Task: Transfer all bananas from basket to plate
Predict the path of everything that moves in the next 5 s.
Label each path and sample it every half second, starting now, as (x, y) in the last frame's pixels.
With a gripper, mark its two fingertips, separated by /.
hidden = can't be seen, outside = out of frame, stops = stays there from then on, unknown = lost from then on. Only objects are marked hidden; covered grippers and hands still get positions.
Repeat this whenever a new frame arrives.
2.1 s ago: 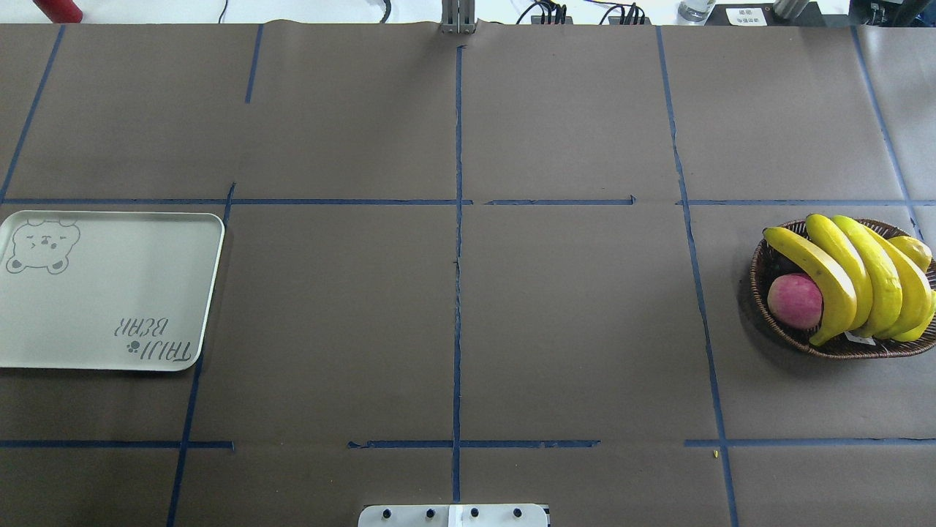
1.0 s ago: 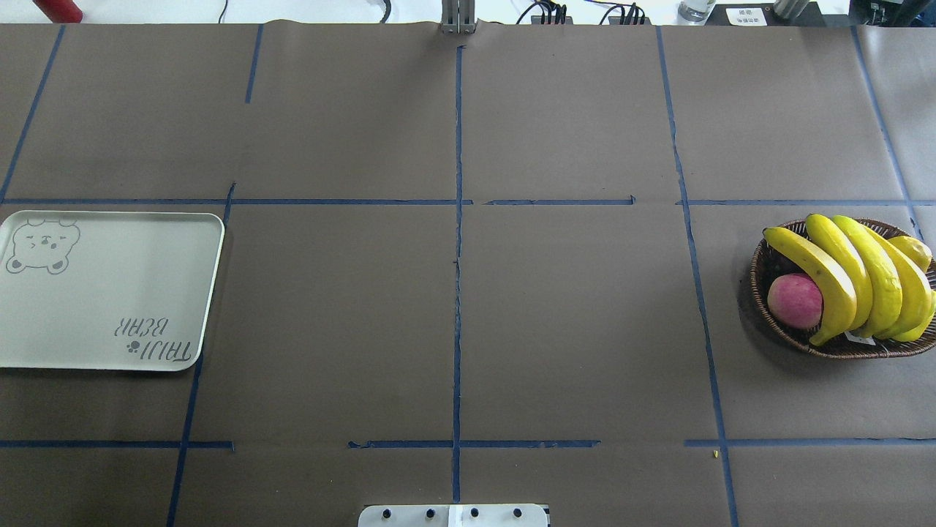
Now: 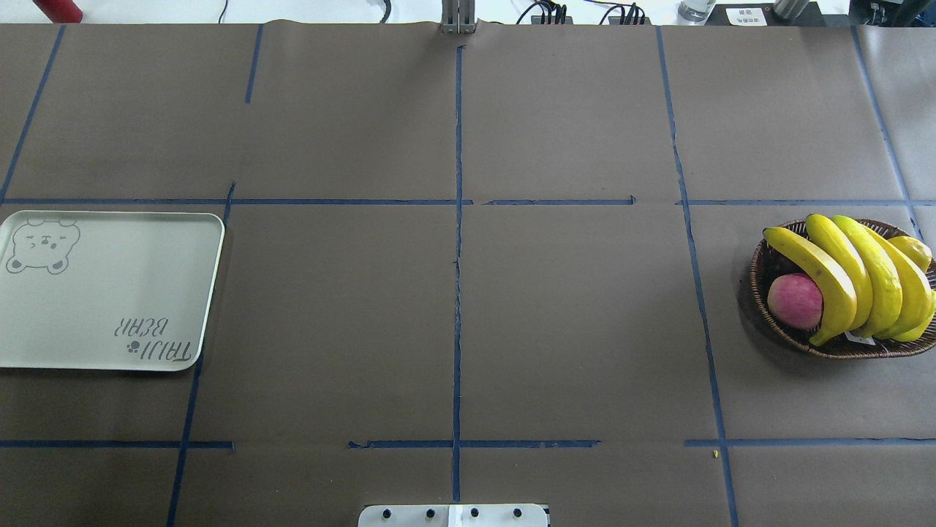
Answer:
yellow banana: (822, 280) (822, 280) (822, 280) (822, 280) (822, 280) (822, 280) (822, 280) (822, 280) (821, 280) (825, 273) (840, 255)
robot's right gripper: outside outside outside (892, 196)/outside (826, 233)/(871, 239) (818, 268)/(864, 272) (815, 291)/(860, 294) (814, 297)/(858, 299) (819, 297)/(845, 298) (828, 291)/(849, 292) (844, 267)/(863, 268)

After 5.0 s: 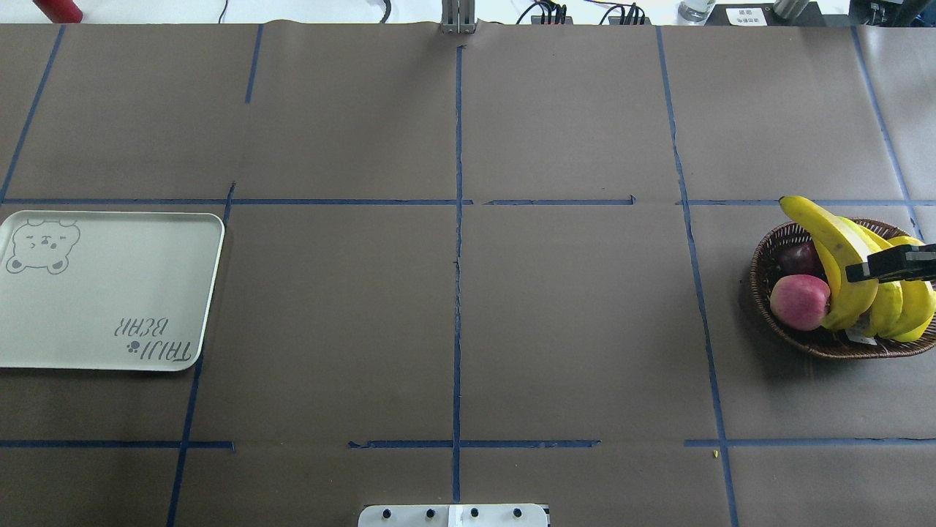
yellow banana: (841, 255) (749, 219) (633, 220) (541, 238) (479, 258) (464, 262) (449, 266) (439, 264) (433, 257) (427, 250) (305, 253)
robot's left gripper: outside outside outside/(28, 134) (161, 162)/(202, 122) (324, 192)/(362, 142) (389, 230)/(429, 179) (415, 243)/(457, 193) (428, 253)/(467, 208) (442, 242)/(458, 225) (424, 225)/(439, 207) (327, 215)/(344, 203)
robot's right gripper: (843, 266)/(862, 267) (747, 233)/(765, 236) (637, 234)/(658, 238) (537, 255)/(562, 259) (463, 288)/(490, 292) (445, 290)/(473, 294) (439, 292)/(467, 297) (435, 292)/(464, 296) (433, 294)/(463, 299) (417, 294)/(485, 306) (433, 290)/(502, 303)

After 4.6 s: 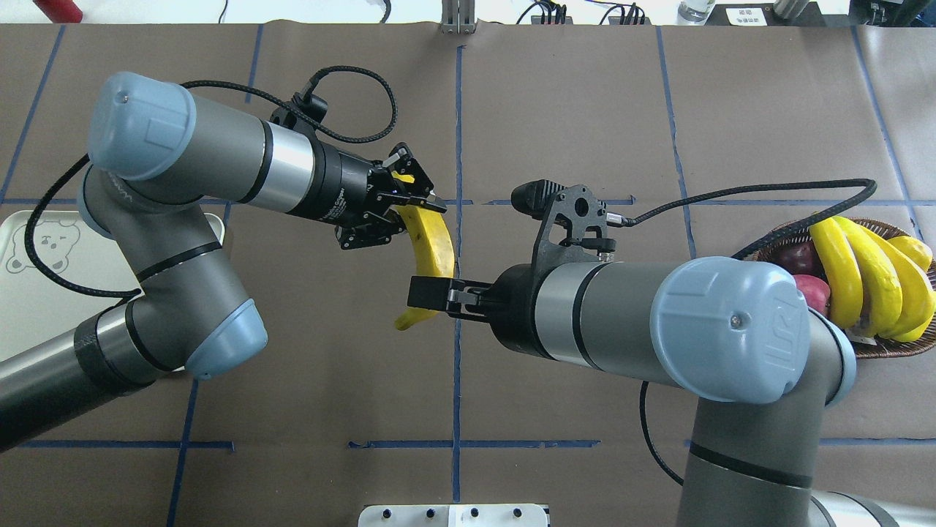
yellow banana: (426, 249) (275, 254) (124, 258) (43, 265) (36, 275) (29, 285) stops
robot's left gripper: (414, 219)/(430, 201) (292, 217)/(309, 207) (114, 222)/(134, 218) (39, 252)/(61, 250) (22, 266)/(44, 264) (18, 259)/(60, 254) (10, 237)/(71, 229) (56, 196)/(119, 178) (182, 220)/(240, 192) (251, 244)/(308, 214) (258, 246)/(315, 216)
robot's right gripper: (418, 294)/(487, 306) (441, 290)/(509, 303) (480, 272)/(546, 287) (500, 254)/(566, 270) (531, 232)/(598, 251) (549, 225)/(617, 241) (606, 225)/(675, 231) (734, 234)/(805, 226) (842, 231)/(909, 216) (865, 244)/(922, 229) (879, 266)/(934, 253)

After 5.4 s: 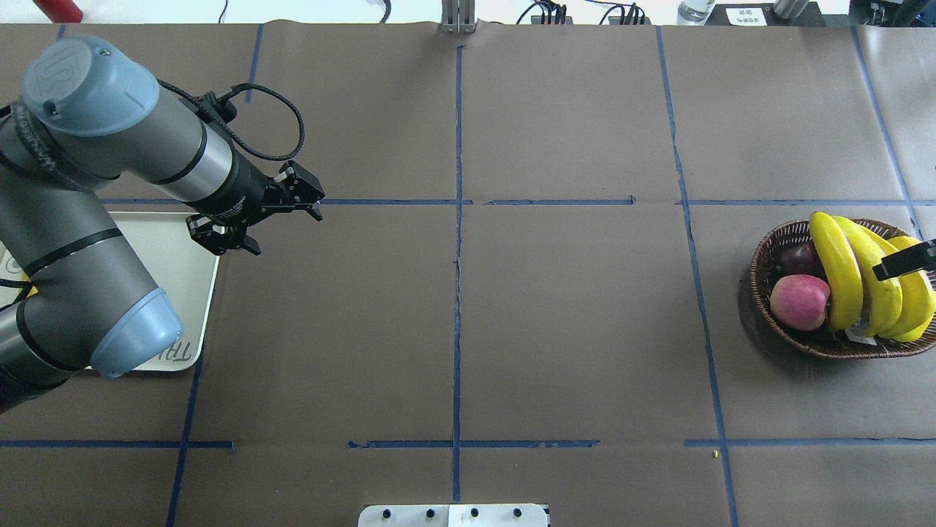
bright yellow banana: (876, 274) (878, 270) (880, 265) (888, 251) (888, 206) (827, 175) (693, 198) (540, 243) (485, 267) (464, 283) (464, 283)
robot's left gripper: (261, 249)/(317, 219) (263, 254)/(319, 224) (262, 256)/(319, 227) (263, 255)/(319, 226) (264, 255)/(320, 225) (273, 252)/(329, 221) (324, 231)/(373, 192) (370, 207)/(419, 162) (413, 219)/(462, 173) (436, 249)/(487, 205) (458, 254)/(491, 227)
robot's right gripper: (867, 288)/(911, 276) (867, 297)/(908, 286) (869, 297)/(902, 288) (892, 276)/(911, 271) (900, 234)/(919, 230) (831, 193)/(847, 194) (655, 199)/(674, 202) (515, 270)/(538, 271) (464, 314)/(488, 312) stops

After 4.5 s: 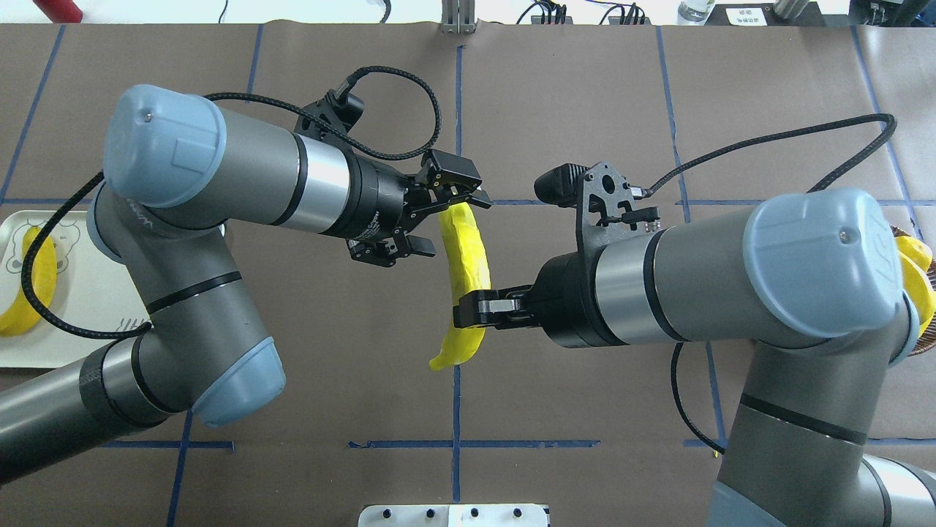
bright yellow banana: (464, 283) (464, 283) (465, 282) (435, 271) (307, 241) (193, 267) (115, 295) (83, 292) stops
robot's left gripper: (435, 247)/(485, 203) (456, 255)/(492, 225) (467, 246)/(485, 231) (442, 230)/(460, 215) (308, 205)/(327, 196) (181, 246)/(202, 239) (111, 270)/(132, 265) (84, 268)/(106, 264) (77, 262)/(101, 258) (31, 231)/(93, 221) (60, 217)/(119, 199)
robot's right gripper: (457, 317)/(481, 316) (457, 316)/(482, 315) (451, 316)/(490, 316) (449, 313)/(517, 313) (482, 317)/(549, 317) (538, 294)/(601, 300) (555, 279)/(618, 288) (563, 273)/(626, 282) (606, 252)/(668, 263) (717, 222)/(782, 219) (873, 221)/(933, 207)

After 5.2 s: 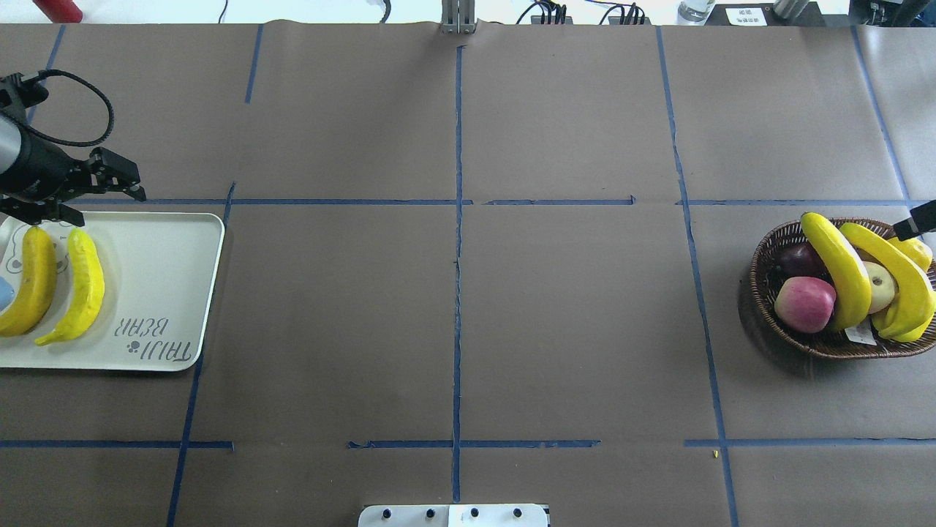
curved yellow banana: (899, 277) (899, 277) (899, 277) (899, 277) (899, 277) (898, 277) (906, 247) (875, 187) (736, 186) (606, 213) (538, 254)
robot's left gripper: (83, 219)/(140, 197) (120, 226)/(177, 198) (125, 228)/(181, 199) (125, 228)/(181, 199) (124, 228)/(180, 199) (123, 228)/(179, 199) (124, 228)/(179, 200) (152, 224)/(207, 195) (244, 215)/(296, 181) (322, 215)/(369, 172) (392, 213)/(442, 169)
robot's right gripper: (897, 233)/outside (929, 280)/outside (928, 291)/outside (921, 290)/outside (907, 288)/outside (907, 287)/(925, 288) (922, 264)/outside (912, 209)/(927, 210) (738, 181)/(756, 186) (596, 245)/(616, 248) (509, 299)/(530, 299)

